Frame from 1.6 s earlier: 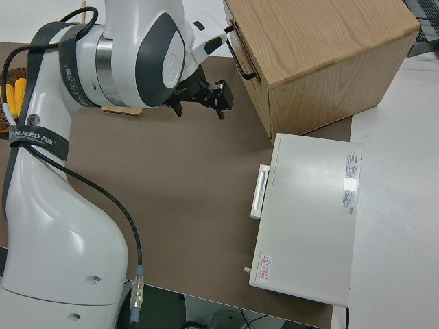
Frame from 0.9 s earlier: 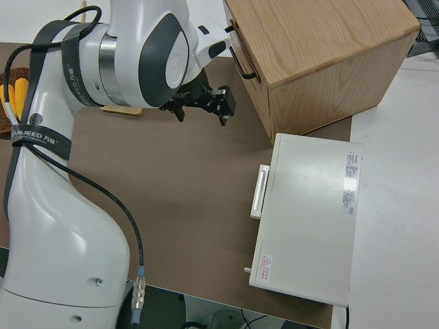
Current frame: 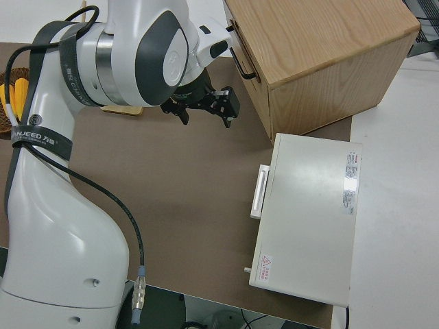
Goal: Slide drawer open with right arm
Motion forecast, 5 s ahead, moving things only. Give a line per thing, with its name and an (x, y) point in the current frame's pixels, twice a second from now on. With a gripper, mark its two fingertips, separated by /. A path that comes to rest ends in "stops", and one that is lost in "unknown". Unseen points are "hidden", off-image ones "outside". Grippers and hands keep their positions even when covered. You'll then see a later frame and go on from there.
black two-finger gripper: (228, 127)/(186, 124) (223, 117)/(184, 123) (218, 104)/(185, 119) (221, 78)/(199, 103) (223, 55)/(212, 87) (220, 47)/(217, 79) (222, 43)/(222, 73) (226, 40)/(227, 68) (229, 37)/(233, 64) (233, 37)/(237, 62) (235, 40)/(238, 58)

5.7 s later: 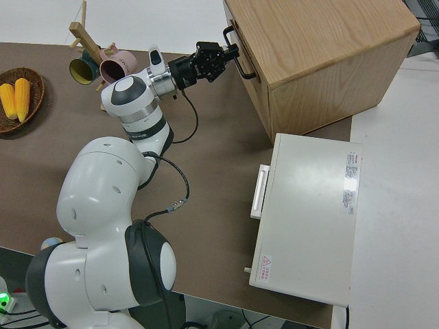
wooden drawer with black handle: (294, 38) (274, 47) (255, 55) (237, 63) (228, 66) (220, 70) (213, 73) (206, 76) (201, 78) stops
green tissue pack: hidden hidden hidden (234, 76) (225, 80) (217, 84) (210, 87) (203, 90) (198, 92) stops
black two-finger gripper: (237, 48)/(238, 53) (216, 56)/(218, 61) (196, 65)/(197, 70) (176, 73)/(178, 78) (168, 77)/(169, 82) (159, 80)/(161, 85) (152, 83)/(154, 88) (146, 86)/(147, 91) (138, 87)/(141, 95) (129, 83)/(138, 100) (119, 85)/(125, 104)

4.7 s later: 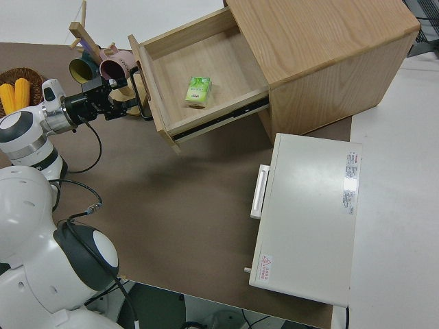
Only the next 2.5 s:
black two-finger gripper: (126, 82)/(136, 102) (116, 87)/(118, 105) (111, 93)/(104, 107) (140, 97)/(115, 103) (188, 105)/(152, 105) (231, 111)/(187, 107)

